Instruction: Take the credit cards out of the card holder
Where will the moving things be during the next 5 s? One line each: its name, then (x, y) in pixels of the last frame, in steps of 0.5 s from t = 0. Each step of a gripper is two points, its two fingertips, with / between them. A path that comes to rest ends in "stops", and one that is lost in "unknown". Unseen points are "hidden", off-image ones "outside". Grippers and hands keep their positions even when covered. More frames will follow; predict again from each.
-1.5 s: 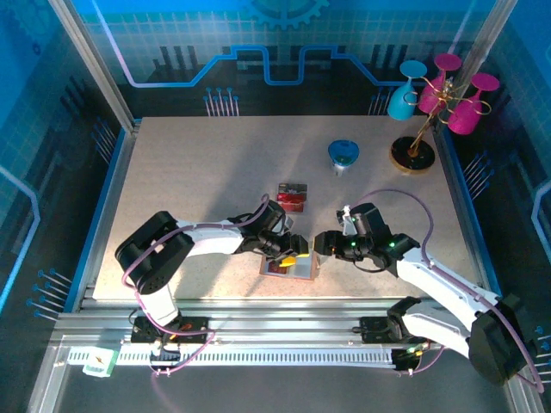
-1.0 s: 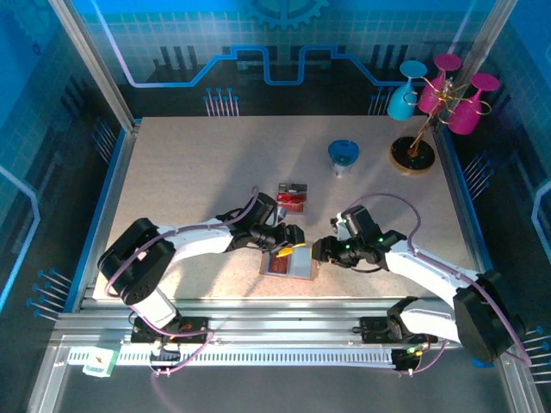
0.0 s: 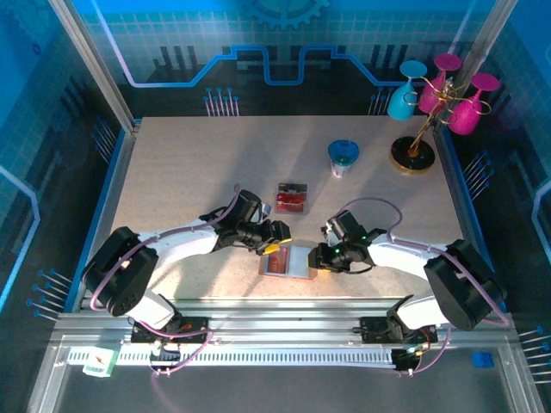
robot's left gripper: (278, 246)/(290, 239) (273, 250)/(285, 243) (263, 258)/(272, 253) (265, 253)/(271, 250) (268, 252)/(271, 249) (270, 253)/(271, 252) (269, 256)/(270, 255) (271, 259)/(271, 259) stops
robot's right gripper: (310, 264)/(318, 266) (309, 254)/(317, 255) (304, 240)/(314, 241) (285, 247)/(293, 248) (281, 250)/(290, 251) (281, 255)/(289, 255) (283, 259)/(289, 260) stops

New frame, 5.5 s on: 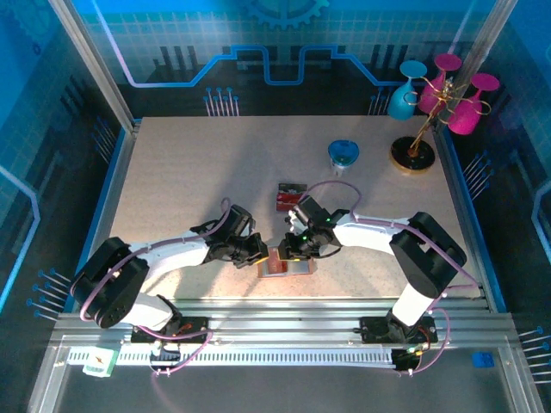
red credit card: (277, 261) (277, 261) (279, 260) (280, 260) (281, 260) (280, 260) (280, 260) (281, 260) (283, 259) (286, 258) (289, 257)
robot's right gripper: (281, 258)/(286, 258) (276, 256)/(282, 256) (278, 256)/(284, 256) (280, 256)/(286, 256) (279, 254)/(285, 254) (286, 257)/(293, 258) (287, 257)/(292, 258) (286, 258)/(291, 259) (288, 258)/(291, 259) (290, 257)/(290, 257) (298, 256)/(298, 256)

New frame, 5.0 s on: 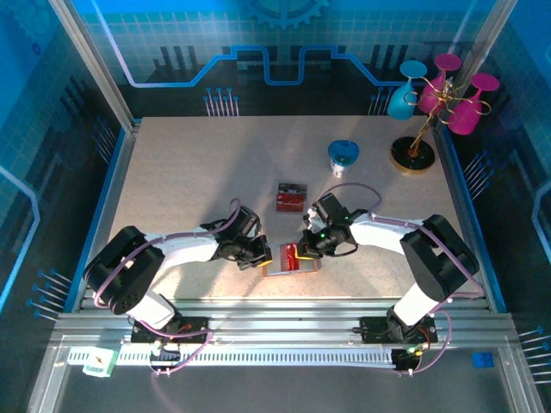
red credit card: (289, 257) (295, 255) (298, 253) (296, 255) (295, 250) (296, 230) (297, 211) (294, 197) (292, 195) (292, 198) (293, 200)
robot's left gripper: (270, 260)/(270, 260) (270, 260)/(270, 260) (270, 260)/(270, 260) (270, 260)/(270, 260) (269, 260)/(269, 260) (266, 260)/(267, 260) (263, 252)/(264, 252) (252, 252)/(255, 251) (246, 256)/(251, 253) (242, 258)/(248, 255) (242, 259)/(248, 256)
robot's right gripper: (298, 256)/(298, 256) (305, 254)/(305, 254) (305, 251)/(305, 251) (297, 255)/(299, 255) (298, 253)/(299, 253) (298, 243)/(298, 243) (300, 216)/(300, 216) (298, 192)/(298, 192) (296, 191)/(296, 191) (298, 197)/(298, 197) (297, 192)/(298, 185)

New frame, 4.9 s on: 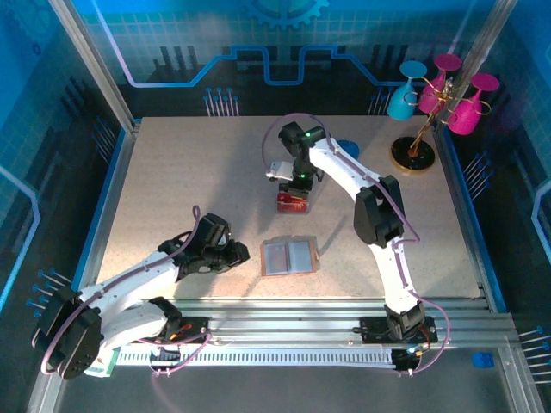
robot's left gripper: (241, 260)/(247, 257) (246, 261)/(251, 258) (257, 254)/(261, 252) (261, 255)/(264, 254) (265, 257)/(265, 257) (264, 260)/(264, 260) (264, 260)/(264, 260) (263, 261)/(263, 261) (263, 261)/(263, 261) (260, 262)/(260, 262) (264, 254)/(265, 253)
robot's right gripper: (297, 195)/(298, 188) (300, 192)/(303, 183) (303, 220)/(310, 211) (293, 244)/(301, 240) (283, 256)/(288, 256) (279, 259)/(285, 260) (276, 258)/(283, 259) (278, 260)/(285, 261) stops

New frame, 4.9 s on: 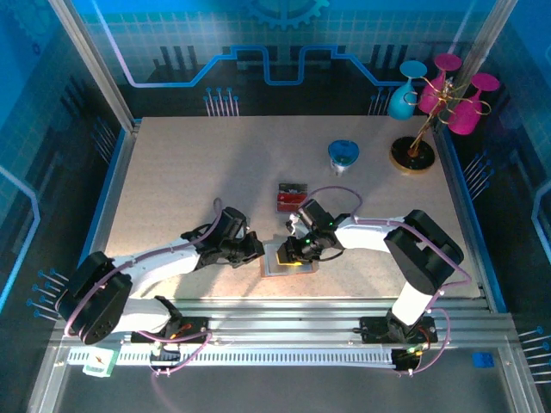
brown card holder with clear sleeves: (288, 259) (288, 259) (288, 260) (288, 260) (288, 261) (283, 256) (275, 256) stops
robot's left gripper: (263, 253)/(263, 253) (266, 260)/(270, 257) (266, 262)/(273, 258) (270, 262)/(274, 260) (274, 260)/(274, 260) (271, 255)/(271, 255) (281, 247)/(289, 244) (286, 252)/(298, 247) (283, 243)/(295, 238) (263, 249)/(276, 244) (260, 250)/(273, 244)
robot's right gripper: (279, 262)/(287, 263) (279, 262)/(286, 263) (280, 262)/(287, 263) (280, 262)/(286, 264) (280, 262)/(287, 263) (287, 247)/(294, 248) (303, 240)/(311, 242) (305, 247)/(313, 249) (299, 239)/(307, 240) (298, 243)/(302, 243) (312, 253)/(312, 253)

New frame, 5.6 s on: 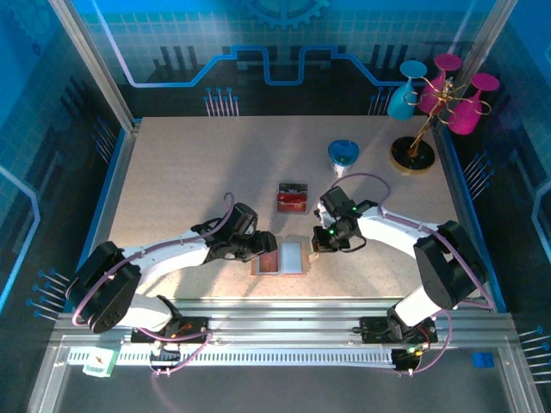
robot's left gripper: (261, 252)/(274, 247) (261, 252)/(272, 248) (263, 251)/(266, 249) (264, 255)/(265, 255) (262, 257)/(263, 257) stops
robot's right gripper: (316, 250)/(316, 250) (311, 242)/(316, 242) (282, 240)/(288, 240) (273, 254)/(279, 254) (272, 257)/(278, 257) (274, 258)/(281, 259) (275, 256)/(282, 256) (277, 260)/(284, 261) (278, 260)/(284, 262) (281, 259)/(283, 259) (284, 258)/(286, 259)

